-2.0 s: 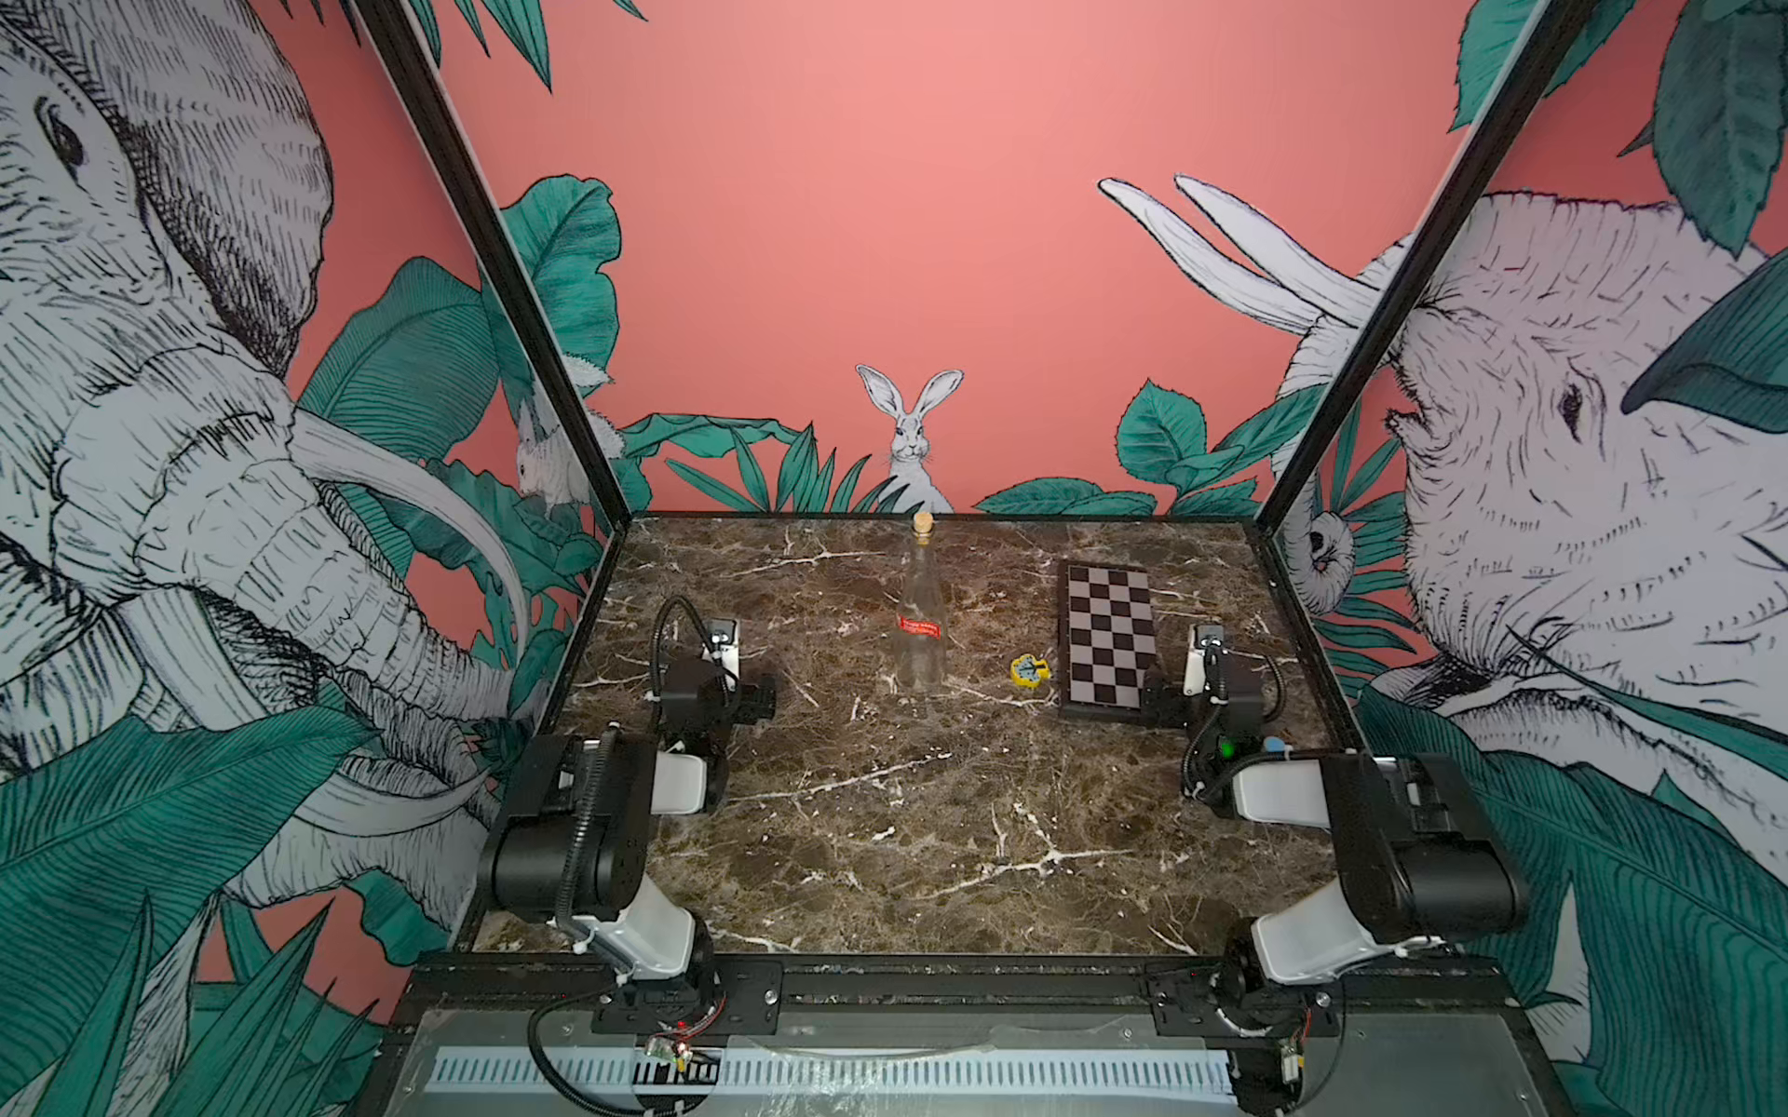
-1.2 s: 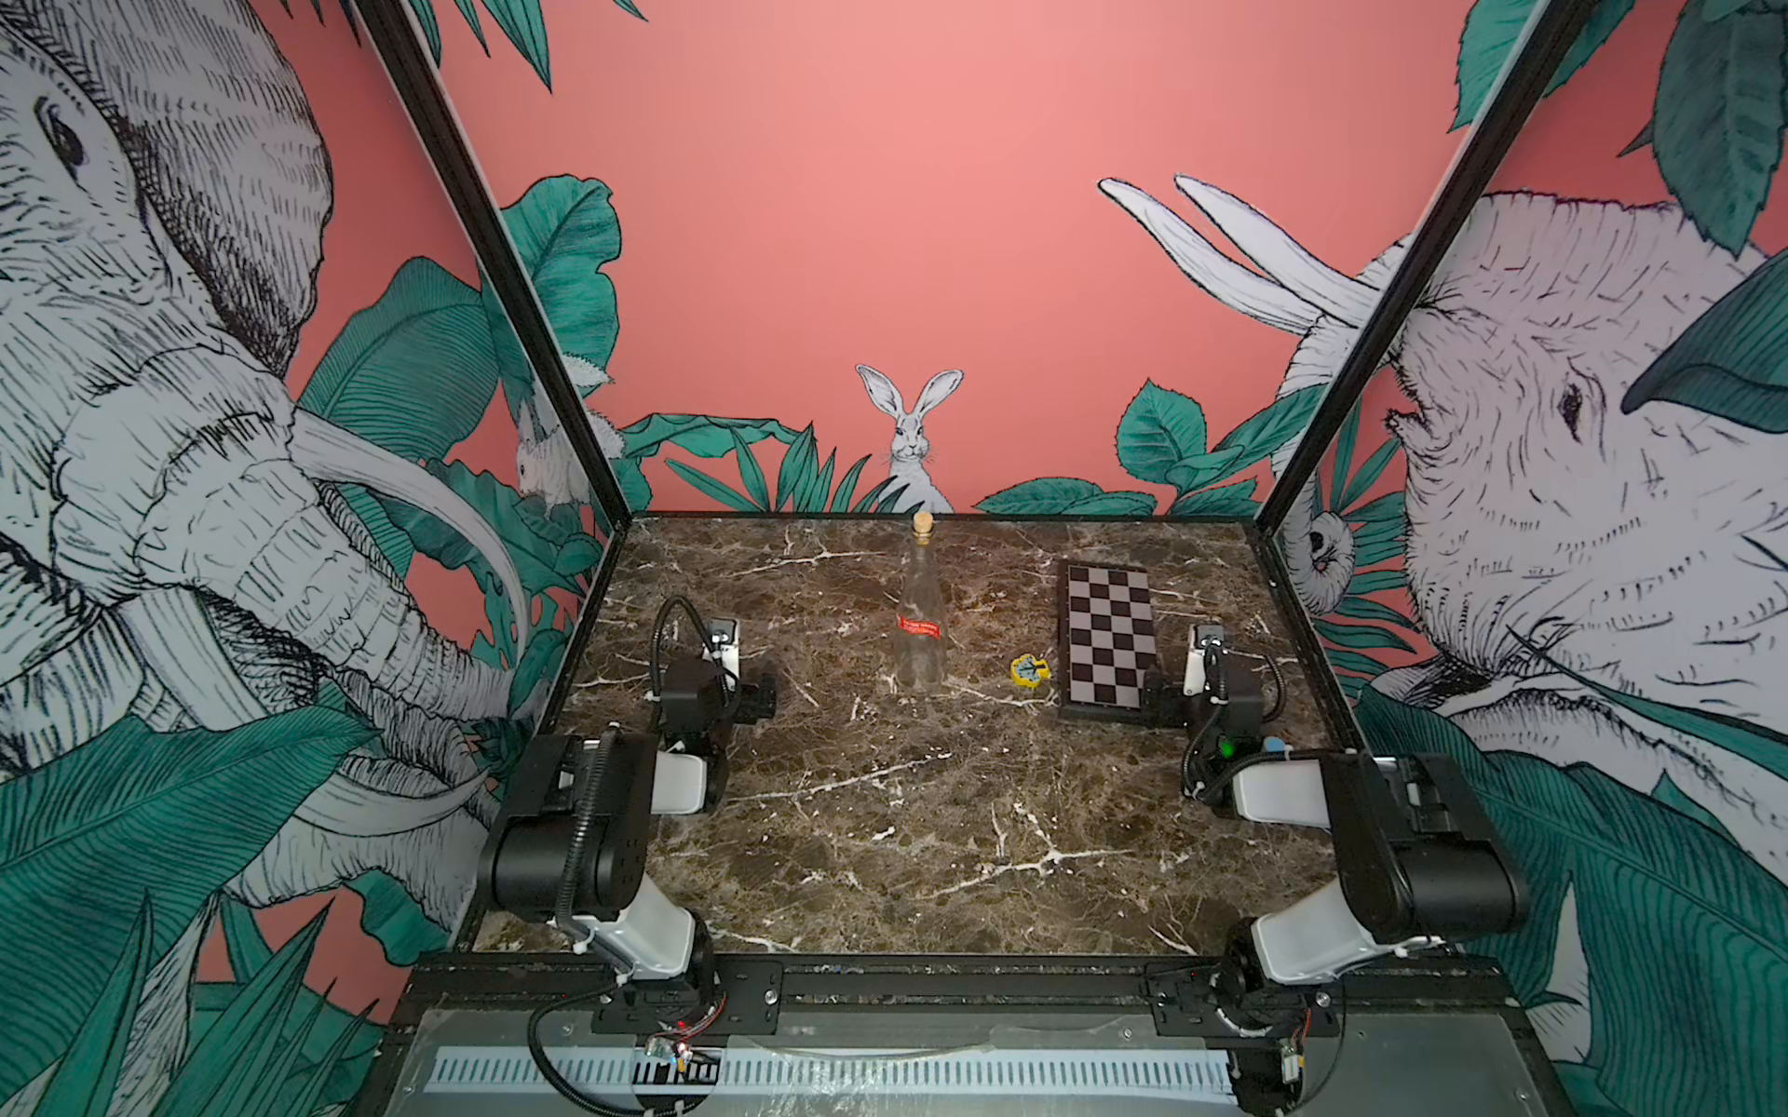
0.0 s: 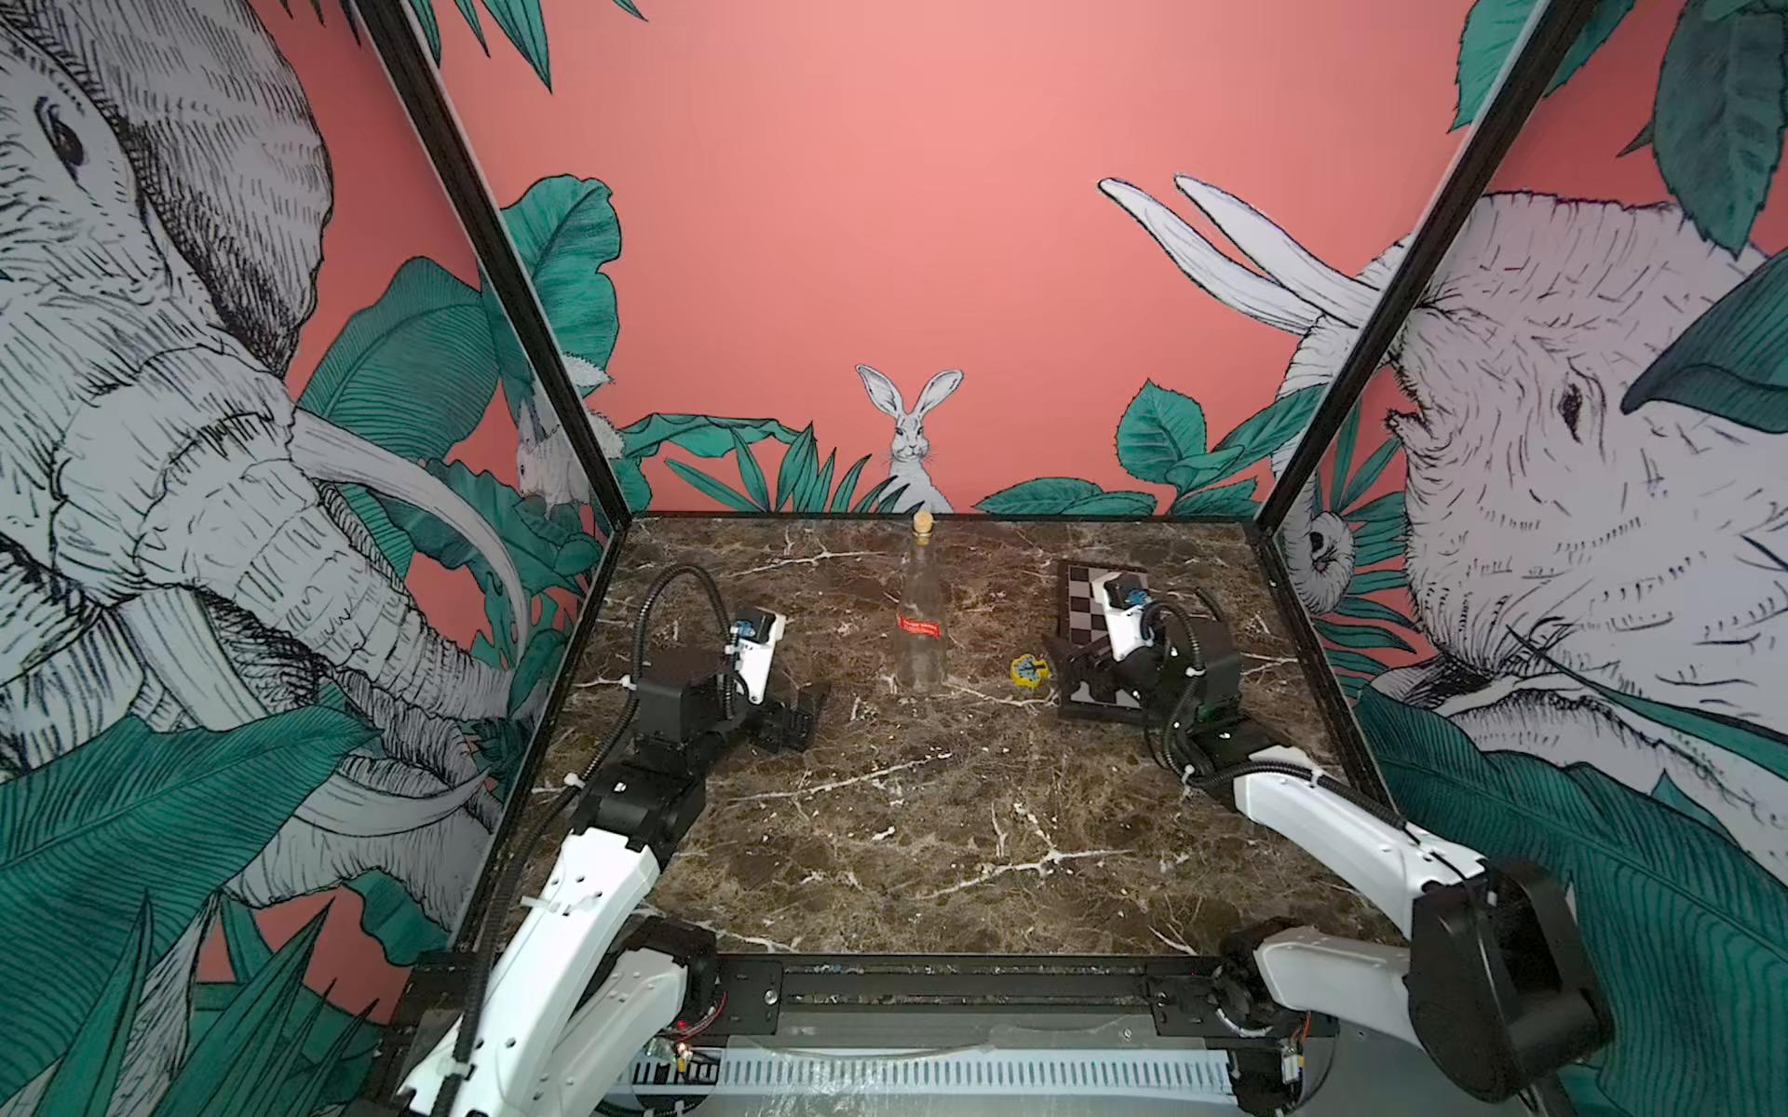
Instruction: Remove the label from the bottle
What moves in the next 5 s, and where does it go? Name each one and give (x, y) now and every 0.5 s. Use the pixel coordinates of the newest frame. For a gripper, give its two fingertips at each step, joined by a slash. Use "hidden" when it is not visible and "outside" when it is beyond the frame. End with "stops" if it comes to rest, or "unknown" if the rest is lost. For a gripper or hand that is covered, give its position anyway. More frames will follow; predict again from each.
robot's left gripper: (756, 658)/(823, 682) (829, 584)/(882, 625) (876, 546)/(923, 589) (892, 529)/(937, 567) (914, 531)/(954, 558) (920, 531)/(948, 551) (927, 537)/(943, 546) (917, 540)/(936, 546) stops
robot's right gripper: (1045, 633)/(1102, 605) (1009, 624)/(1057, 581) (994, 611)/(1038, 568) (985, 607)/(1029, 563) (985, 608)/(1030, 565) (985, 610)/(1029, 567) (984, 618)/(1028, 576) (966, 630)/(997, 593) (943, 632)/(965, 603) (931, 623)/(948, 601) (928, 624)/(941, 607)

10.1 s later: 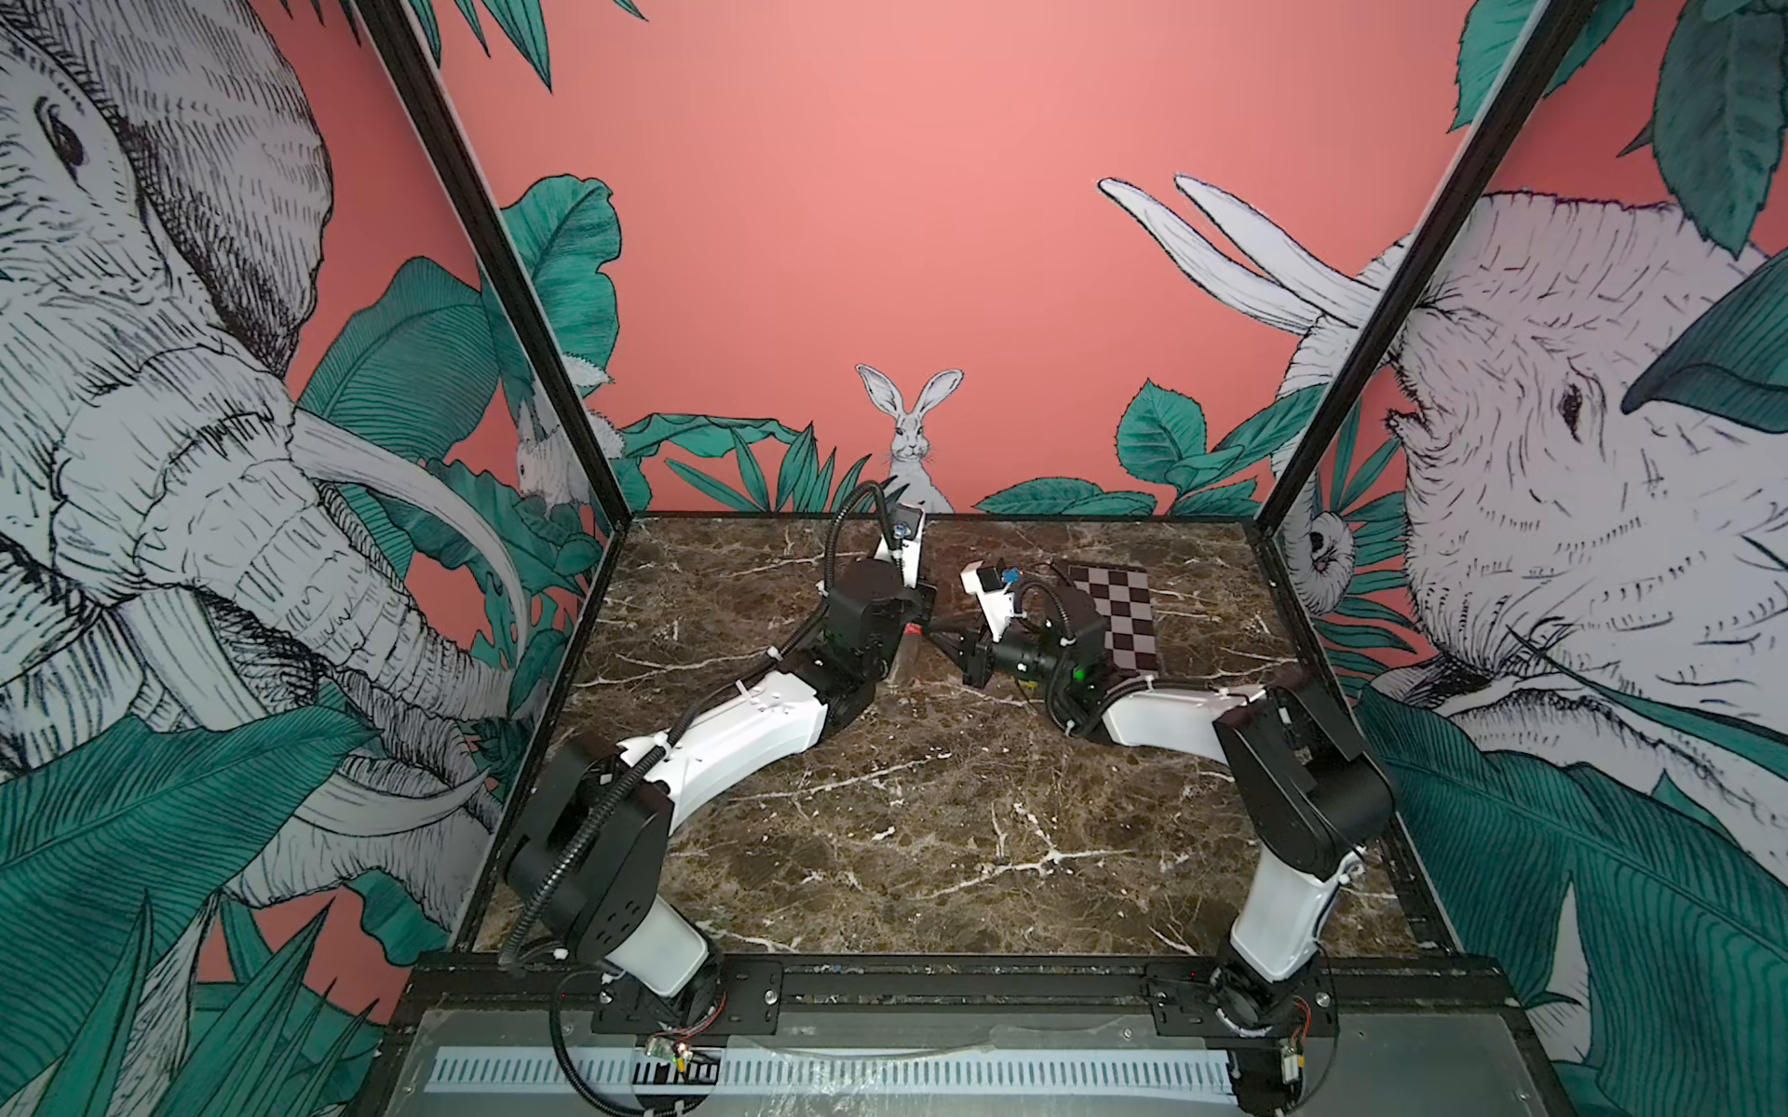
robot's right gripper: (923, 629)/(923, 629) (934, 659)/(934, 659) (909, 665)/(931, 644) (896, 642)/(916, 625) (900, 634)/(913, 624) (904, 629)/(906, 627) (904, 633)/(904, 633) (900, 638)/(900, 638) (894, 642)/(894, 642) stops

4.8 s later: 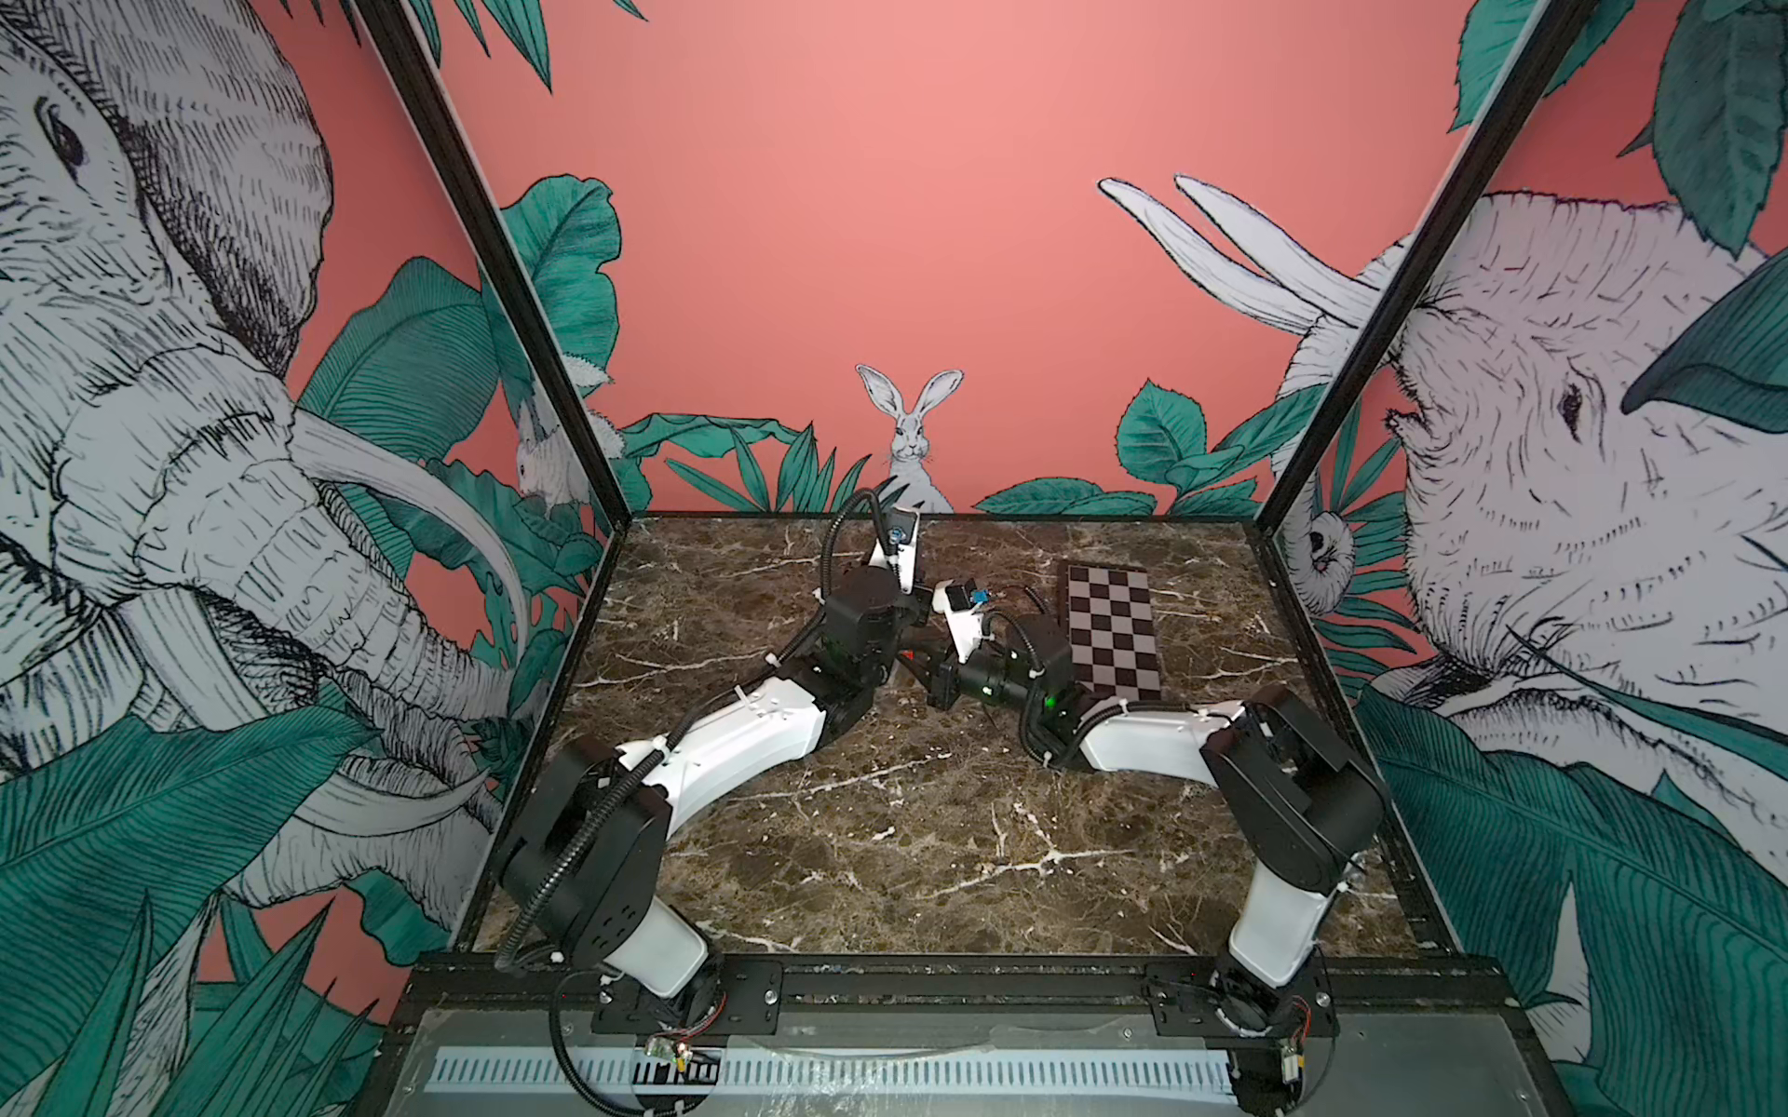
clear glass bottle with cork: (897, 623) (897, 623) (897, 623) (892, 625) (880, 626) (879, 626) (885, 622) (887, 618) (898, 603) (916, 577) (929, 556)
red label: (911, 656) (911, 656) (911, 656) (906, 658) (889, 679) (893, 699) (900, 698) (907, 694) (920, 697) (939, 689) (950, 684)
robot's left gripper: (892, 541)/(912, 546) (892, 541)/(912, 546) (891, 541)/(911, 546) (887, 543)/(908, 547) (876, 542)/(897, 545) (874, 541)/(895, 545) (878, 536)/(898, 540) (880, 533)/(900, 537) (892, 522)/(912, 526) (909, 492)/(929, 495) (919, 487)/(938, 490)
robot's right gripper: (889, 649)/(889, 649) (888, 650)/(888, 650) (888, 649)/(888, 649) (884, 652)/(885, 652) (873, 664)/(873, 664) (858, 690)/(858, 690) (912, 692)/(912, 692) (923, 697)/(923, 697) (936, 697)/(936, 697) (959, 688)/(959, 688) (967, 686)/(967, 686)

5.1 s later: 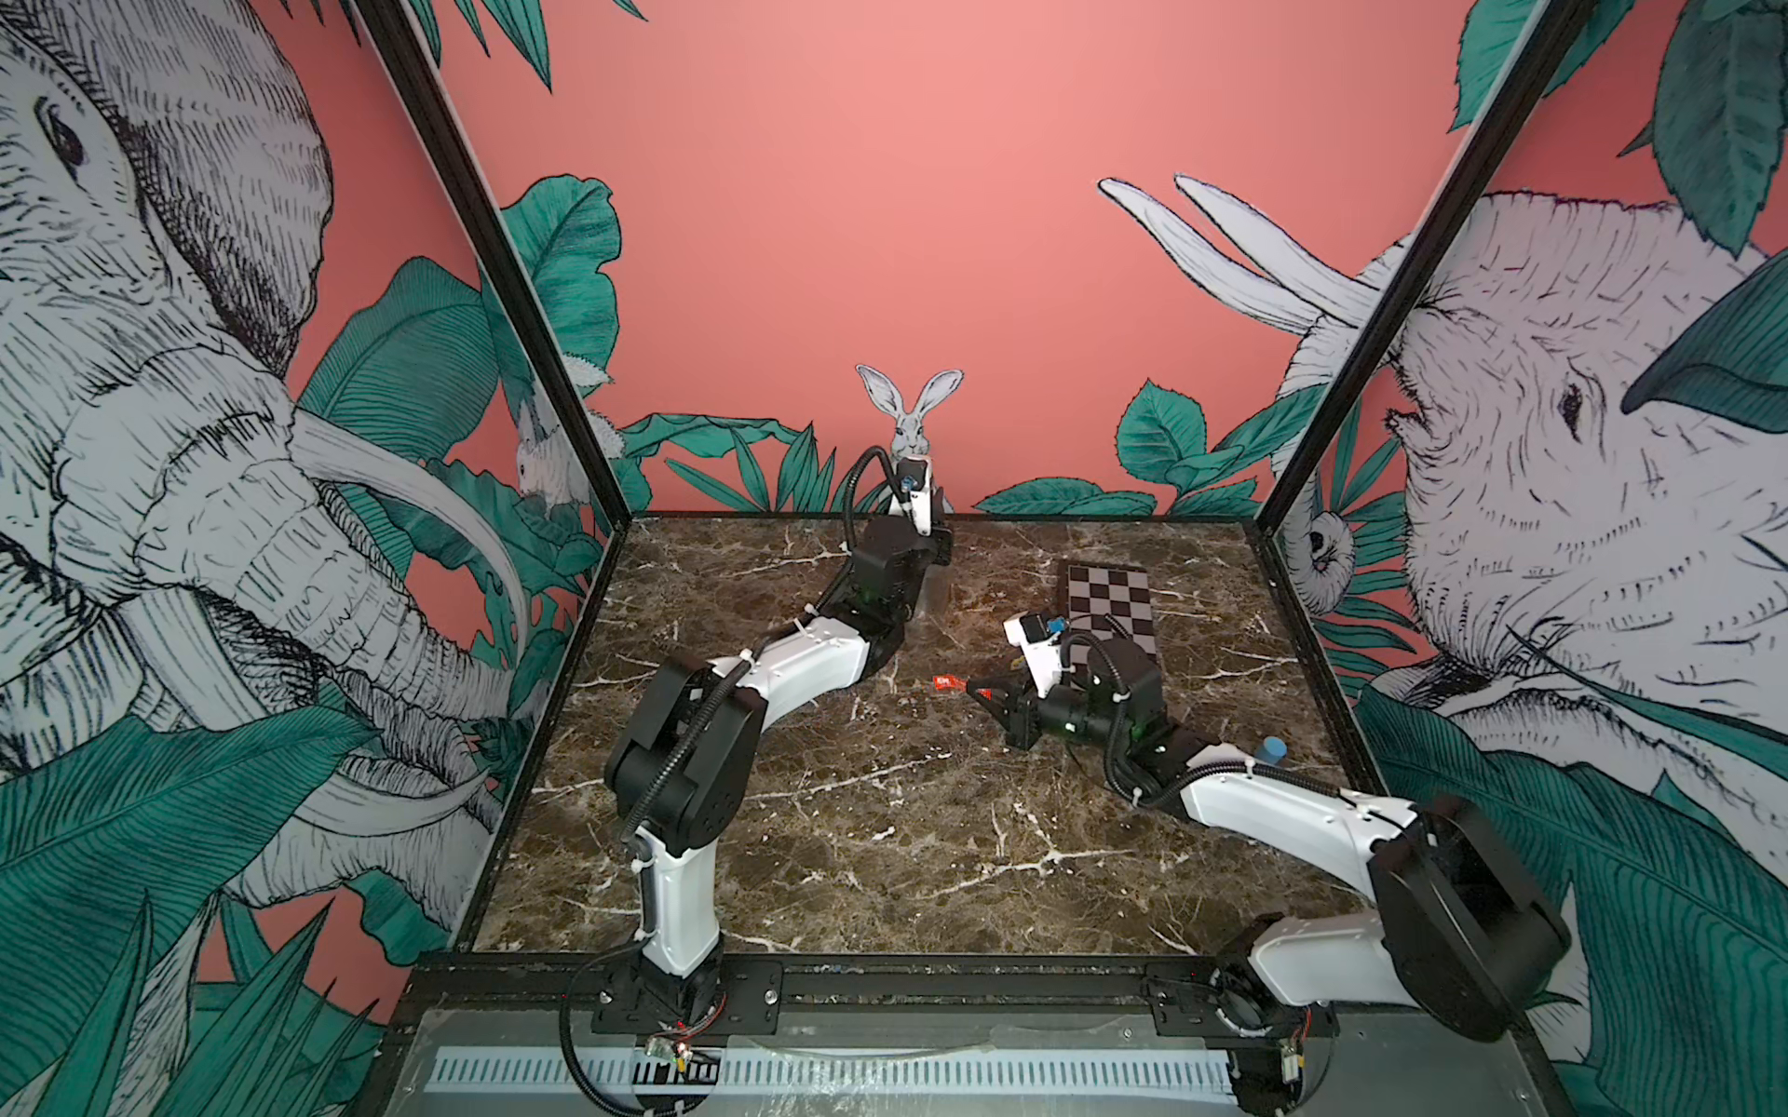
red label: (950, 684) (946, 682) (944, 681) (946, 683) (947, 684) (956, 704) (958, 757) (958, 774) stops
robot's left gripper: (919, 486)/(939, 488) (921, 486)/(940, 489) (923, 488)/(942, 491) (921, 487)/(945, 491) (907, 489)/(949, 496) (879, 527)/(929, 539) (891, 646)/(929, 664) (917, 720)/(944, 736) (932, 777)/(943, 785) (949, 781)/(952, 783) (953, 785)/(954, 785)
robot's right gripper: (967, 686)/(967, 686) (964, 687)/(964, 687) (963, 685)/(963, 685) (964, 686)/(964, 686) (964, 687)/(964, 687) (976, 704)/(976, 703) (971, 750)/(971, 750) (970, 766)/(971, 766) stops

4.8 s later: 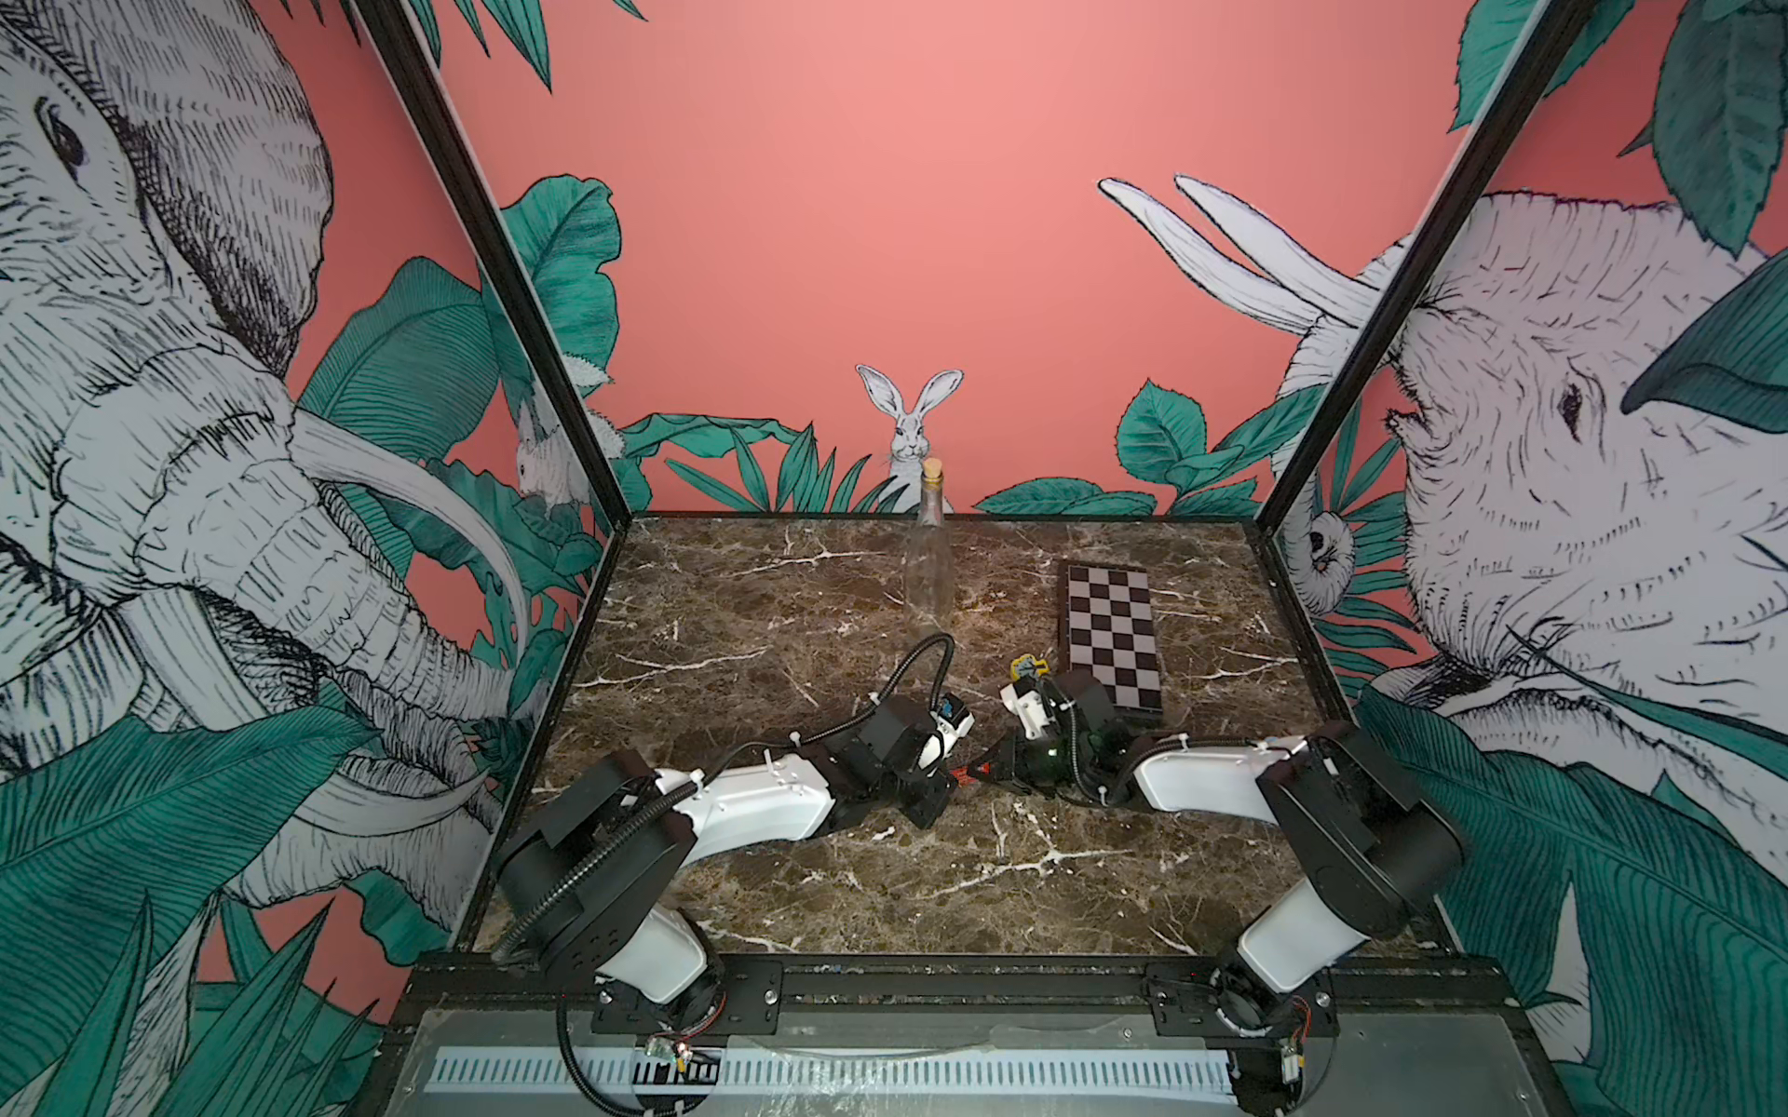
robot's right gripper: (968, 769)/(968, 769) (967, 771)/(967, 771) (967, 772)/(967, 772) (967, 772)/(967, 772) (967, 773)/(967, 773) (963, 771)/(972, 776) (967, 765)/(984, 776) (995, 749)/(1010, 756) (959, 761)/(966, 762) (970, 781)/(977, 783) (978, 790)/(984, 791)

